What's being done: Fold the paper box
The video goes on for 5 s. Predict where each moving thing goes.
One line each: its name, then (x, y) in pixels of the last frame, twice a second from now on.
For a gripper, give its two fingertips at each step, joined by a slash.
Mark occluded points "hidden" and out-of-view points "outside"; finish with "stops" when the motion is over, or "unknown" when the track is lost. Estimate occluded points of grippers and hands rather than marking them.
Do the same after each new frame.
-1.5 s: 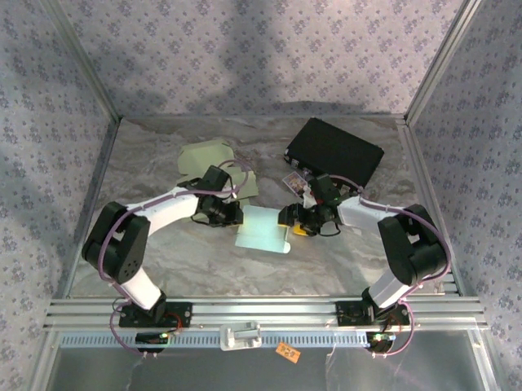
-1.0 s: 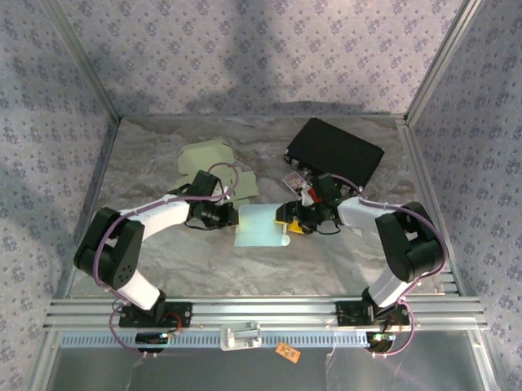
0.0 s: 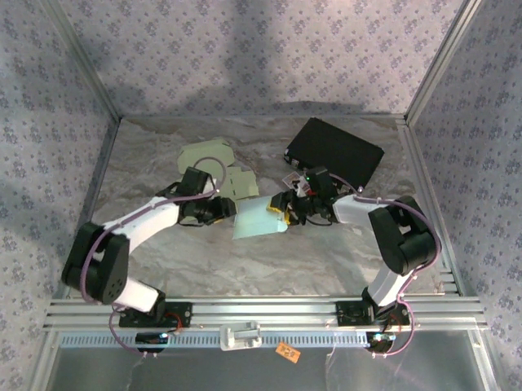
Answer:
light blue paper box: (259, 218) (266, 221) (273, 225) (281, 228) (277, 233) (273, 237) (262, 240) (259, 240) stops
robot's left gripper: (225, 217)/(235, 213) (244, 205)/(254, 213) (253, 221)/(258, 242) (262, 222)/(266, 243) (263, 227)/(266, 241) (262, 232)/(264, 243) (241, 244)/(243, 254) (238, 244)/(240, 254) (238, 243)/(240, 253) stops
robot's right gripper: (268, 208)/(275, 216) (281, 204)/(286, 215) (290, 213)/(295, 225) (291, 218)/(296, 230) (291, 220)/(296, 231) (294, 217)/(304, 236) (300, 203)/(312, 207) (282, 228)/(292, 222) (281, 223)/(286, 219) (283, 223)/(283, 223) (281, 220)/(281, 220)

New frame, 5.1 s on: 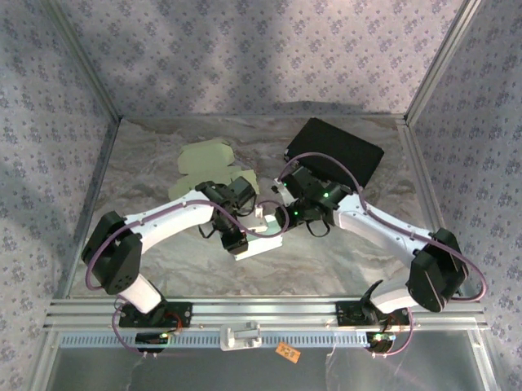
robot's left gripper: (238, 240)/(241, 249) (238, 238)/(242, 248) (238, 235)/(243, 246) (236, 226)/(244, 239) (230, 216)/(242, 227) (217, 237)/(225, 241) (222, 232)/(229, 234) (223, 232)/(229, 234) (226, 233)/(228, 233) stops

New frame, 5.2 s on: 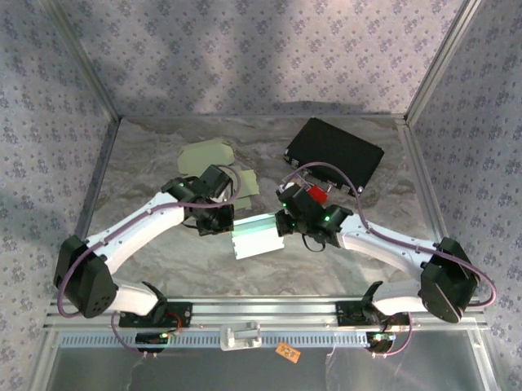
light blue paper box: (257, 235) (258, 235) (258, 233) (261, 235) (265, 237) (269, 232) stops
robot's left gripper: (229, 230)/(229, 230) (231, 228)/(231, 228) (233, 226)/(233, 226) (234, 228)/(234, 228) (239, 232)/(239, 232) (242, 227)/(242, 227) stops
robot's right gripper: (280, 217)/(280, 217) (281, 217)/(281, 217) (282, 216)/(282, 216) (284, 218)/(284, 218) (289, 220)/(289, 220) (290, 225)/(297, 223) (294, 224)/(313, 228) (297, 212)/(306, 229) (292, 222)/(298, 235) (294, 216)/(301, 234) (288, 219)/(293, 239)

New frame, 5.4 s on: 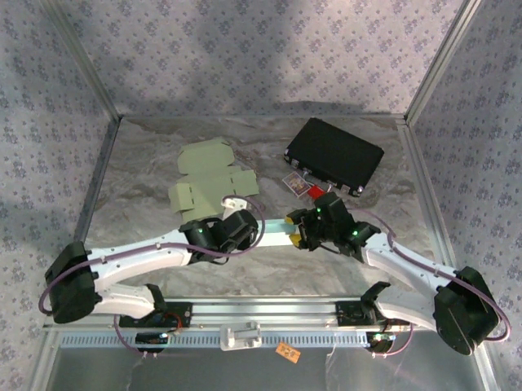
light blue paper box: (271, 233) (269, 232) (268, 232) (269, 232) (275, 230) (284, 225) (293, 221) (299, 219) (306, 221) (329, 223) (334, 223)
robot's left gripper: (241, 230)/(244, 230) (236, 230)/(250, 229) (237, 238)/(248, 232) (244, 236)/(248, 234) (247, 234)/(251, 232) (267, 236)/(270, 235) (286, 251)/(291, 251) (258, 223)/(268, 218) (280, 222)/(288, 219) (306, 220)/(313, 219) (252, 186)/(261, 182)
robot's right gripper: (287, 221)/(291, 235) (286, 221)/(290, 233) (286, 222)/(290, 232) (288, 223)/(292, 232) (291, 217)/(303, 234) (291, 216)/(300, 239) (329, 229)/(334, 251) (320, 212)/(335, 226) (324, 204)/(339, 217) (332, 206)/(345, 218) (309, 201)/(323, 211)

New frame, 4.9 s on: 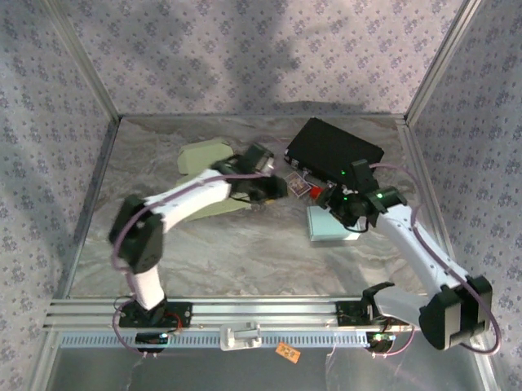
light green paper box blank: (212, 180) (212, 180) (212, 180) (213, 180) (211, 173) (209, 167) (211, 167) (214, 163) (228, 146) (238, 166) (244, 205)
robot's left gripper: (276, 198)/(286, 196) (184, 221)/(189, 210) (181, 211)/(183, 201) (183, 210)/(183, 204) (180, 198)/(180, 198) (185, 187)/(185, 187) (189, 188)/(189, 188) (190, 189)/(190, 189) (178, 160)/(179, 144) (156, 178)/(163, 164) (169, 195)/(178, 183)
robot's right gripper: (320, 203)/(333, 214) (264, 182)/(277, 191) (264, 182)/(277, 191) (266, 182)/(278, 191) (265, 186)/(277, 196) (243, 180)/(251, 192) (228, 178)/(234, 188) (227, 179)/(227, 180) (230, 141)/(230, 141) (250, 149)/(250, 149) (238, 170)/(238, 170)

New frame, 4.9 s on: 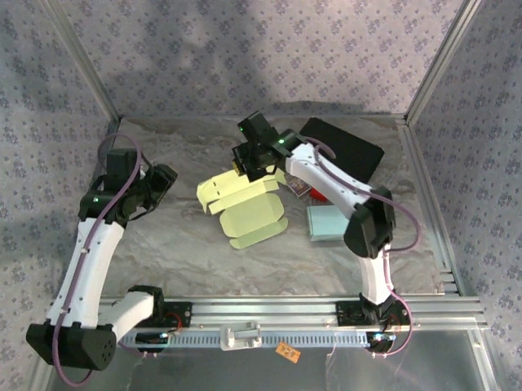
light green paper box blank: (244, 204) (245, 210) (242, 207) (239, 205) (241, 205) (241, 198) (243, 193) (245, 187) (245, 183) (243, 199) (242, 208)
robot's left gripper: (165, 189)/(173, 177) (188, 186)/(195, 174) (200, 186)/(207, 174) (211, 185)/(216, 175) (181, 182)/(187, 169) (185, 219)/(186, 211) (202, 199)/(202, 190) (211, 189)/(210, 181) (221, 185)/(219, 178) (197, 212)/(198, 200) (182, 223)/(185, 216)
robot's right gripper: (238, 168)/(238, 168) (237, 176)/(237, 177) (235, 174)/(235, 174) (234, 173)/(234, 173) (239, 177)/(239, 177) (245, 164)/(245, 164) (252, 160)/(252, 160) (253, 158)/(253, 158) (254, 154)/(254, 154) (251, 165)/(251, 165) (234, 178)/(234, 178)

